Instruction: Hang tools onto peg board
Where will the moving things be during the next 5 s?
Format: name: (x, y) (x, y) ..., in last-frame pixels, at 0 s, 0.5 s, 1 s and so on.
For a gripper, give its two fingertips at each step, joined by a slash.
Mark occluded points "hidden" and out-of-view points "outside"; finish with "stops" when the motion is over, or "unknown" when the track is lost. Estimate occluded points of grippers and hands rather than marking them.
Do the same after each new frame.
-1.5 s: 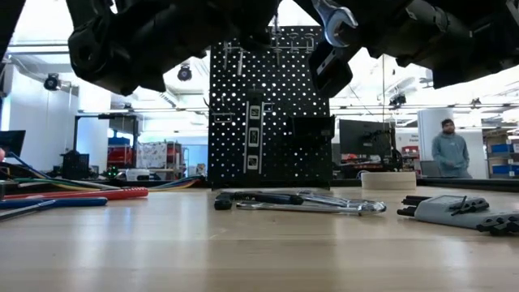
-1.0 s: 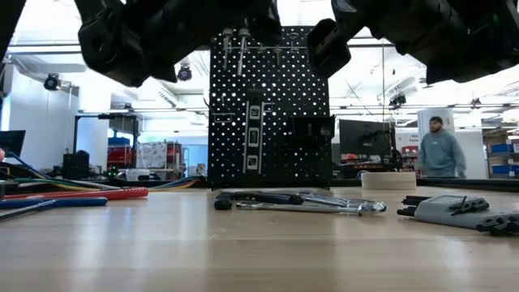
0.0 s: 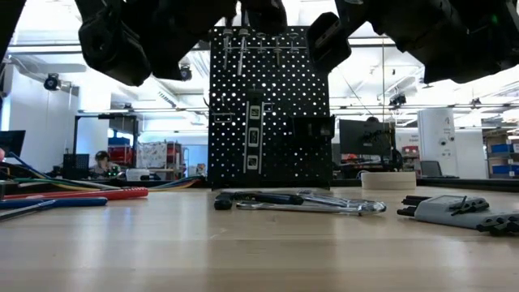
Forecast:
silver combination wrench: hidden hidden hidden hidden (253, 102) (236, 192) (216, 193) (197, 195) stops
silver combination wrench: (337, 200) (337, 200) (337, 200) (337, 200) (337, 200) (338, 200) (338, 200) (338, 200) (337, 196) (332, 132) (312, 69)
silver combination wrench: (332, 204) (332, 204) (332, 204) (332, 204) (333, 204) (334, 204) (334, 204) (334, 204) (334, 204) (350, 206) (350, 206)
robot's left gripper: outside outside outside outside (237, 68)/(237, 68) (229, 69)/(229, 69) (220, 129)/(220, 129) (219, 133)/(219, 133) (216, 140)/(216, 140) (219, 110)/(219, 110) (250, 65)/(250, 60)
robot's right gripper: outside outside outside outside outside/(293, 8) (289, 90)/(288, 104) (309, 166)/(318, 169) (306, 191)/(314, 192) (307, 212)/(311, 210) (280, 110)/(283, 113) (258, 31)/(260, 36)

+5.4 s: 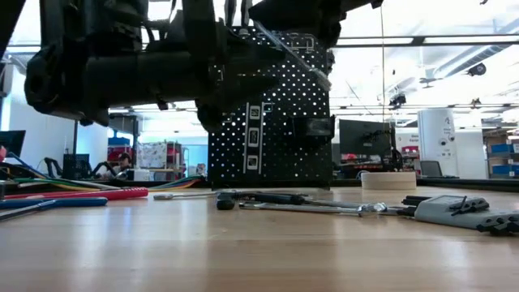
silver combination wrench: (292, 54) (296, 72) (294, 76) (281, 87) (209, 122) (210, 116) (204, 118) (201, 120) (209, 132) stops
robot's left gripper: (277, 78)/(281, 57) (270, 84)/(275, 63) (283, 77)/(289, 57) (285, 81)/(285, 80) (219, 119)/(219, 119) (214, 120)/(214, 120) (207, 126)/(207, 126) (208, 120)/(208, 120) (218, 139)/(218, 137) (191, 161)/(194, 155) (167, 156)/(172, 150)
robot's right gripper: (253, 19)/(256, 25) (264, 41)/(268, 43) (260, 43)/(264, 45) (261, 42)/(262, 42) (272, 13)/(274, 15) (274, 24)/(275, 25) (280, 42)/(281, 43) (279, 47)/(280, 47) (279, 47)/(280, 48) (277, 128)/(283, 130) (267, 184)/(276, 186)

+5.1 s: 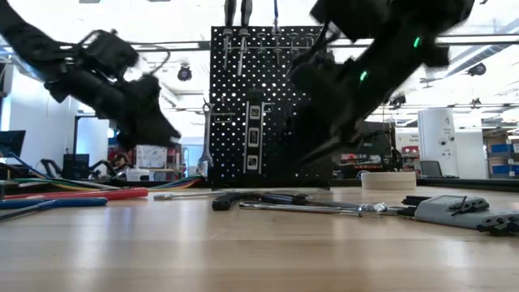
silver combination wrench: (350, 206) (350, 206) (350, 205) (349, 197) (330, 180) (296, 190) (292, 193) (296, 192) (306, 179) (313, 132) (313, 116)
robot's left gripper: (175, 146)/(179, 138) (193, 98)/(194, 88) (193, 103)/(194, 93) (198, 121)/(200, 112) (209, 92)/(208, 78) (258, 68)/(258, 51) (254, 105)/(256, 91) (247, 123)/(250, 110) (246, 123)/(249, 110) (266, 92)/(266, 79) (274, 112)/(275, 105)
robot's right gripper: (279, 167)/(287, 170) (310, 172)/(317, 174) (306, 199)/(310, 197) (308, 223)/(308, 223) (303, 115)/(303, 115) (297, 42)/(298, 42) (299, 140)/(297, 138) (295, 210)/(288, 200) (295, 178)/(295, 178) (302, 135)/(302, 135) (297, 113)/(297, 113)

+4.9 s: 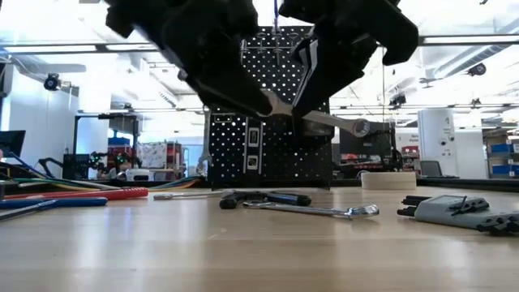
silver combination wrench: (313, 116) (311, 115) (301, 108) (291, 100) (284, 92) (285, 81) (285, 70) (293, 61) (300, 53) (298, 53) (294, 55)
robot's left gripper: (266, 118)/(266, 111) (279, 110)/(279, 107) (275, 114)/(275, 114) (263, 115)/(263, 115) (265, 101)/(265, 101) (269, 93)/(269, 93) (269, 90)/(269, 90) (265, 88)/(264, 79) (264, 57)/(261, 46) (293, 91)/(296, 80) (301, 102)/(301, 101)
robot's right gripper: (298, 113)/(298, 113) (297, 112)/(297, 112) (296, 111)/(295, 110) (329, 43)/(337, 45) (307, 44)/(320, 64) (290, 68)/(300, 90) (273, 70)/(274, 73) (281, 69)/(281, 69) (287, 61)/(287, 61) (281, 57)/(281, 58) (285, 67)/(285, 67)

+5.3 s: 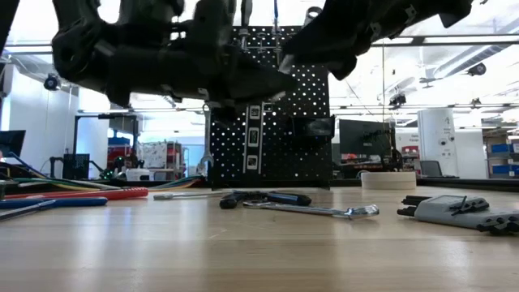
silver combination wrench: (292, 56) (244, 85) (201, 107) (188, 109) (190, 123) (200, 129) (215, 134) (205, 135) (200, 135) (201, 135) (208, 135)
robot's left gripper: (292, 89)/(292, 89) (232, 116)/(232, 116) (197, 132)/(197, 132) (190, 126)/(190, 126) (189, 140)/(189, 140) (181, 161)/(184, 158) (184, 168)/(189, 154) (175, 185)/(177, 173) (180, 189)/(185, 181) (188, 199)/(195, 193) (194, 206)/(199, 201)
robot's right gripper: (285, 49)/(284, 58) (286, 7)/(286, 32) (285, 32)/(285, 51) (284, 34)/(285, 52) (285, 36)/(286, 54) (285, 36)/(286, 55) (280, 66)/(287, 85) (235, 146)/(247, 149) (220, 191)/(220, 176) (221, 204)/(220, 191) (224, 212)/(223, 207)

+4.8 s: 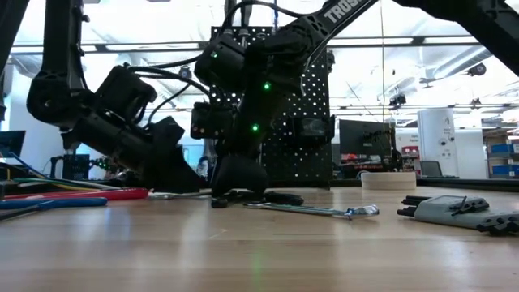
silver combination wrench: (195, 195) (195, 195) (195, 195) (210, 193) (219, 158) (226, 126) (250, 174) (266, 194) stops
black and blue pliers: (257, 199) (257, 199) (257, 199) (261, 199) (268, 200) stops
red-handled tool: (75, 195) (75, 195) (75, 195) (109, 195) (134, 195) stops
blue T-handle hex key: (47, 204) (47, 204) (47, 204) (39, 206) stops
robot's left gripper: (194, 201)/(199, 195) (194, 207)/(199, 201) (198, 206)/(202, 199) (201, 166)/(198, 150) (185, 125)/(179, 106) (214, 101)/(204, 80) (228, 157)/(227, 147) (234, 146)/(234, 141) (249, 181)/(252, 180) (261, 211)/(264, 213) (261, 213)/(261, 214)
robot's right gripper: (222, 210)/(220, 201) (224, 212)/(223, 207) (223, 224)/(222, 220) (230, 207)/(230, 207) (241, 157)/(241, 157) (251, 115)/(251, 115) (253, 115)/(253, 115) (283, 145)/(283, 145) (308, 181)/(302, 171) (299, 185)/(292, 178) (299, 193)/(297, 191)

